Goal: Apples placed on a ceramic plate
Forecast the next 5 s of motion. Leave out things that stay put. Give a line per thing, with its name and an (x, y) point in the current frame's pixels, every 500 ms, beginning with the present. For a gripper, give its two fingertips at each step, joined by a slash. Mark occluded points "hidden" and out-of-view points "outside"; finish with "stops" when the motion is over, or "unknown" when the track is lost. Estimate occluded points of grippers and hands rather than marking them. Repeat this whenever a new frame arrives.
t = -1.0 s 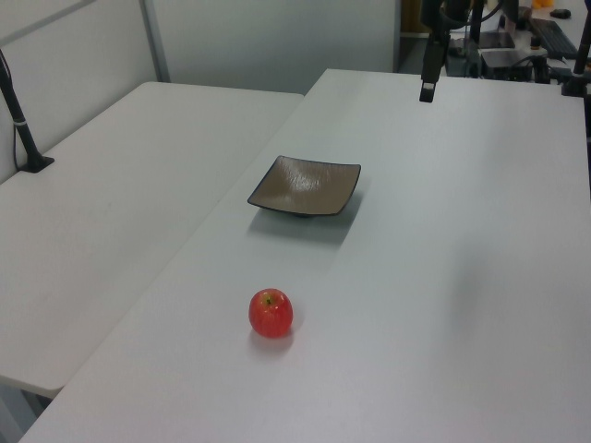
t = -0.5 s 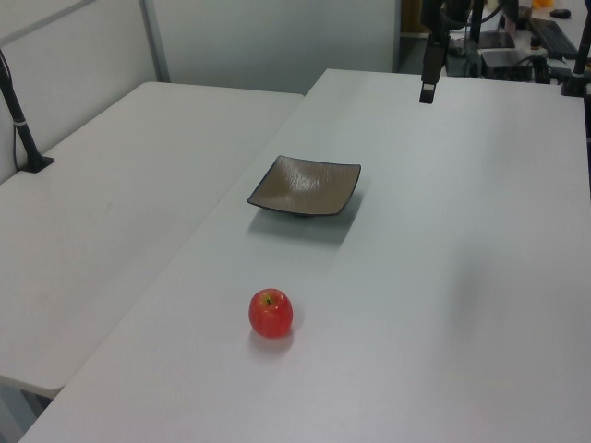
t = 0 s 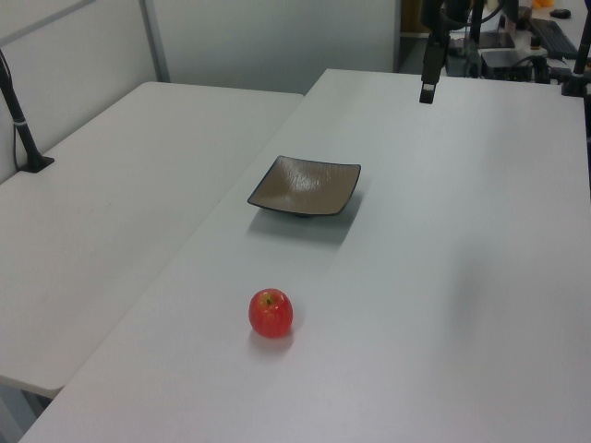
red apple: (271, 313) (271, 313) (271, 313) (271, 313) (271, 313) (271, 313) (271, 313) (271, 313) (271, 313) (268, 305) (266, 223)
gripper: (431, 83)/(425, 102) (429, 87)/(425, 104) (406, 81)/(397, 96) (324, 149)/(309, 167) (284, 223)/(268, 250) (264, 271)/(253, 303) (264, 288)/(256, 323) (266, 293)/(259, 330) (266, 300)/(261, 330) (263, 296)/(258, 324) (262, 218)/(252, 240)

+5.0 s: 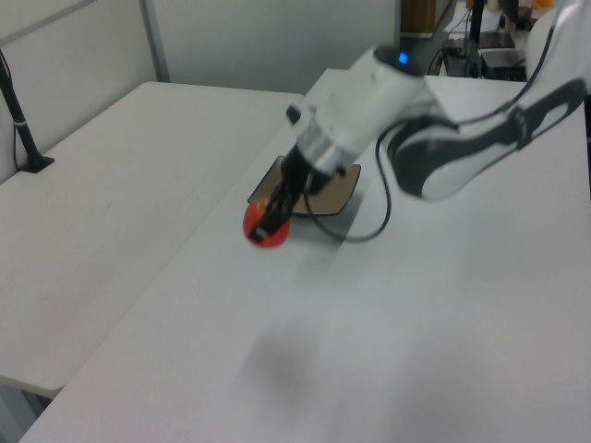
red apple: (266, 223) (312, 144) (340, 118) (333, 126) (318, 154) (306, 178) (300, 186) stops
gripper: (262, 218)/(252, 240) (312, 134)/(299, 151) (341, 108)/(333, 122) (332, 120)/(326, 134) (315, 152)/(308, 167) (304, 171)/(297, 186) (298, 181)/(291, 196) (295, 166)/(286, 187) (336, 94)/(326, 110) (447, 38)/(438, 50) (465, 46)/(455, 58)

